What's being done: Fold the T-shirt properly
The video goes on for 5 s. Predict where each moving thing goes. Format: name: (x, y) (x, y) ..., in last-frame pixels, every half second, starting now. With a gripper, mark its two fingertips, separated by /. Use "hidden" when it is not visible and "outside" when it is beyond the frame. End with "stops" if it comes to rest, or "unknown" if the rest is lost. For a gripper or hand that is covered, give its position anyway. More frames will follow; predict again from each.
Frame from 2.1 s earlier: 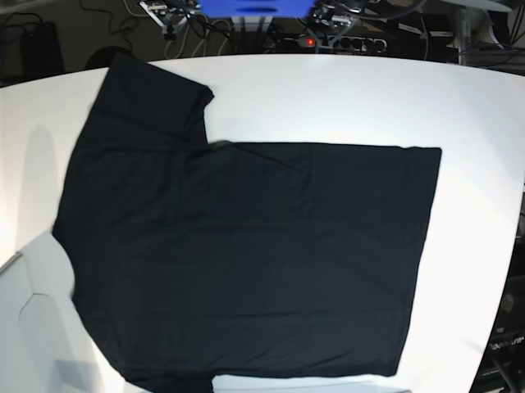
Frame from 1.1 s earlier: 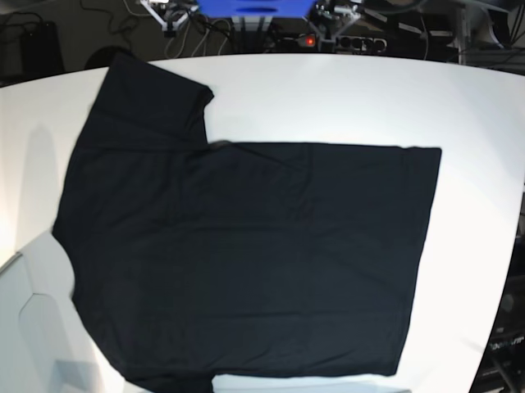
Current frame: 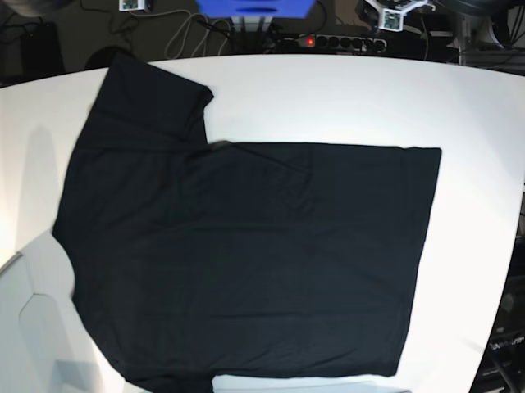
robot's left gripper: (373, 25)/(373, 25) (396, 85)/(396, 85) (437, 115)/(413, 117) (465, 132)/(444, 142) (450, 150)/(431, 159) (441, 153)/(425, 160) (432, 155)/(432, 156) (431, 145)/(430, 145) (436, 141)/(435, 142) stops
robot's right gripper: (155, 7)/(154, 7) (146, 57)/(145, 57) (144, 77)/(122, 78) (136, 89)/(115, 91) (136, 89)/(115, 90) (137, 89)/(116, 90) (137, 89)/(115, 90) (123, 90)/(102, 91) (116, 98)/(89, 98) (117, 105)/(93, 104) (106, 110)/(82, 108)

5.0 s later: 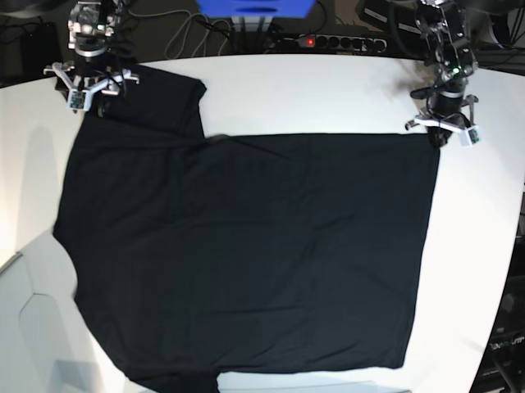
black T-shirt: (233, 240) (233, 239) (234, 237) (234, 237) (234, 236) (234, 231) (234, 226) (233, 220) (232, 221) (233, 236) (235, 255)
robot's left gripper: (436, 140)/(435, 141) (436, 141)/(435, 141) (438, 143)/(437, 143) (438, 142)/(437, 142) (437, 142)/(437, 142) (437, 142)/(437, 142) (444, 133)/(443, 133) (444, 124)/(443, 125) (444, 118)/(443, 119) (450, 159)/(449, 159) (455, 188)/(454, 188)
robot's right gripper: (106, 110)/(82, 108) (109, 111)/(108, 111) (87, 119)/(85, 119) (103, 121)/(79, 122) (108, 113)/(84, 114) (102, 110)/(99, 110) (85, 117)/(83, 118) (80, 94)/(79, 94) (79, 102)/(78, 102) (74, 164)/(72, 164) (85, 224)/(83, 224)

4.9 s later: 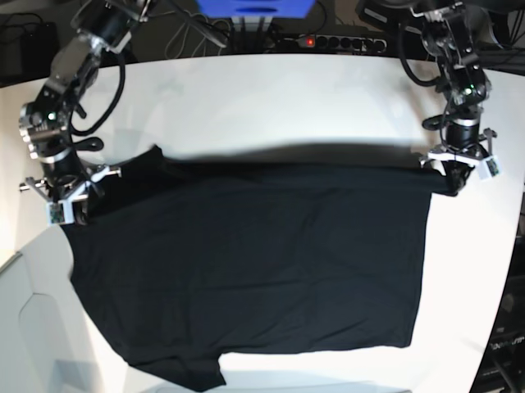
black T-shirt: (235, 254) (235, 259) (236, 261) (236, 263) (237, 264) (237, 264) (237, 264) (237, 264) (237, 264) (235, 256) (232, 249)
robot's left gripper: (454, 183)/(453, 183) (455, 197)/(454, 197) (453, 203)/(453, 203) (455, 216)/(454, 217) (445, 228)/(444, 228) (455, 228)/(439, 238) (455, 182)/(439, 193) (436, 192)/(427, 197) (433, 193)/(431, 194) (434, 189)/(433, 189) (439, 175)/(437, 176)
robot's right gripper: (86, 216)/(84, 216) (90, 250)/(89, 250) (111, 265)/(109, 265) (106, 278)/(105, 279) (107, 277)/(106, 277) (113, 276)/(89, 279) (101, 239)/(77, 243) (73, 229)/(50, 230) (77, 208)/(55, 208) (69, 201)/(66, 200) (58, 176)/(55, 177)

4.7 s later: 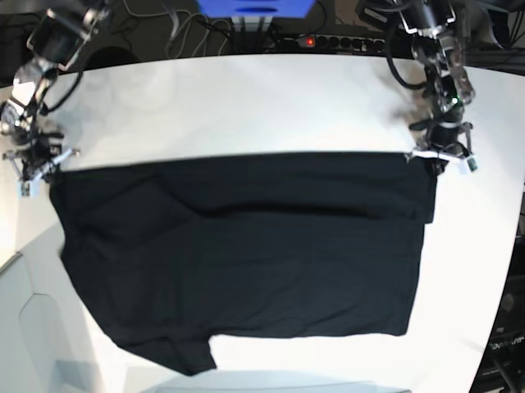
black T-shirt: (233, 247) (232, 250) (231, 253) (233, 247) (232, 226) (230, 195) (230, 178) (231, 173) stops
robot's left gripper: (434, 178)/(432, 179) (442, 164)/(441, 165) (446, 205)/(444, 206) (462, 204)/(461, 205) (464, 169)/(463, 170) (450, 126)/(449, 127) (443, 96)/(442, 97) (444, 92)/(441, 94) (491, 120)/(468, 137) (482, 213)/(459, 229) (460, 250)/(437, 264)
robot's right gripper: (62, 189)/(59, 189) (49, 168)/(45, 169) (34, 232)/(31, 232) (29, 238)/(25, 238) (40, 184)/(36, 185) (35, 125)/(32, 125) (43, 104)/(40, 104) (45, 101)/(40, 102) (31, 139)/(12, 139) (81, 258)/(62, 260) (93, 279)/(75, 275)

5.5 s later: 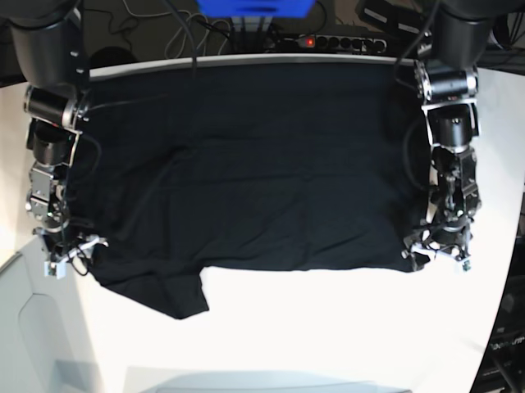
black T-shirt: (231, 173) (231, 173) (231, 173) (231, 173) (231, 173) (231, 171) (231, 165) (232, 152) (230, 136) stops
robot's left gripper: (442, 253)/(418, 265) (427, 261)/(401, 269) (422, 262)/(407, 267) (413, 265)/(412, 265) (404, 265)/(403, 265) (416, 260)/(415, 260) (429, 246)/(428, 246) (449, 226)/(448, 226) (448, 177)/(447, 177) (444, 165)/(443, 165) (443, 160)/(437, 163)
robot's right gripper: (92, 264)/(74, 261) (92, 260)/(90, 259) (94, 260)/(93, 259) (94, 262)/(92, 261) (78, 266)/(77, 266) (77, 257)/(75, 256) (64, 244)/(62, 244) (51, 219)/(49, 219) (64, 180)/(62, 180) (68, 168)/(66, 169) (75, 167)/(60, 169)

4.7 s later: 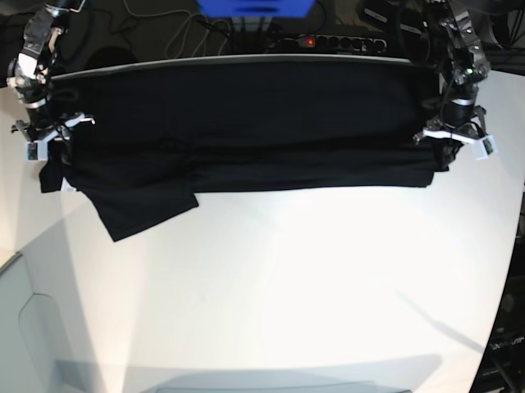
robot's left gripper: (443, 165)/(443, 165) (448, 154)/(428, 161) (453, 167)/(434, 177) (440, 167)/(426, 172) (434, 169)/(433, 170) (437, 170)/(436, 171) (441, 169)/(440, 169) (441, 169)/(440, 169) (441, 170)/(441, 170) (442, 171)/(441, 171) (445, 180)/(444, 181)
robot's right gripper: (72, 164)/(64, 165) (77, 170)/(62, 171) (80, 177)/(64, 178) (79, 177)/(63, 179) (79, 177)/(63, 179) (76, 189)/(60, 190) (82, 236)/(60, 237) (119, 235)/(99, 238) (123, 232)/(117, 233) (84, 229)/(83, 229) (65, 134)/(64, 134)

